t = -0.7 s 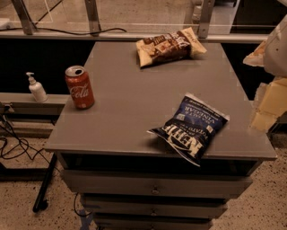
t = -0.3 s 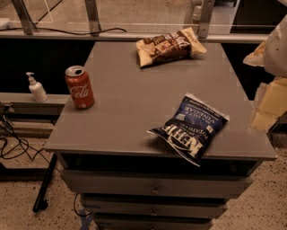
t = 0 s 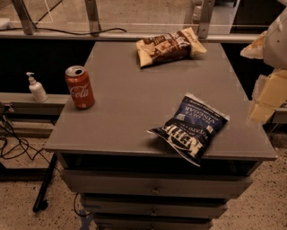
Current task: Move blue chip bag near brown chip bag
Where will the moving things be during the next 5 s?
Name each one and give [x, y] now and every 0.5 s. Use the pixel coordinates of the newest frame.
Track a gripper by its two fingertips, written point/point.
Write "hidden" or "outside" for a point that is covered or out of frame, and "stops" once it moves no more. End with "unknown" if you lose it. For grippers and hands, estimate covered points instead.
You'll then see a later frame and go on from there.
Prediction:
blue chip bag: [191, 128] [191, 128] [191, 128] [191, 128] [189, 127] [187, 127] [187, 126] [188, 122] [188, 111] [192, 104] [196, 83]
robot gripper: [242, 53]/[252, 124] [225, 64]/[235, 129] [213, 80]/[224, 141] [208, 93]/[219, 152] [203, 103]/[211, 151] [198, 113]/[202, 144] [198, 119]/[200, 137] [199, 119]/[200, 129] [198, 108]/[199, 117] [202, 101]/[203, 110] [206, 81]/[207, 88]

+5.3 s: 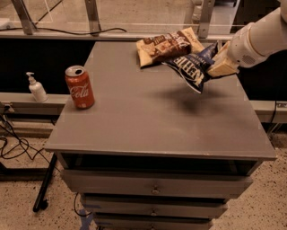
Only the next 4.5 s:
blue chip bag: [200, 66] [199, 54] [195, 49] [194, 50] [190, 53] [187, 56] [185, 58] stops
robot gripper: [209, 66]/[209, 72] [205, 54]/[205, 60] [200, 49]/[200, 55] [198, 49]/[199, 54] [196, 47]/[195, 57] [196, 41]/[192, 62] [198, 29]/[191, 71] [202, 28]/[194, 73] [212, 30]/[203, 78] [232, 23]/[227, 81]

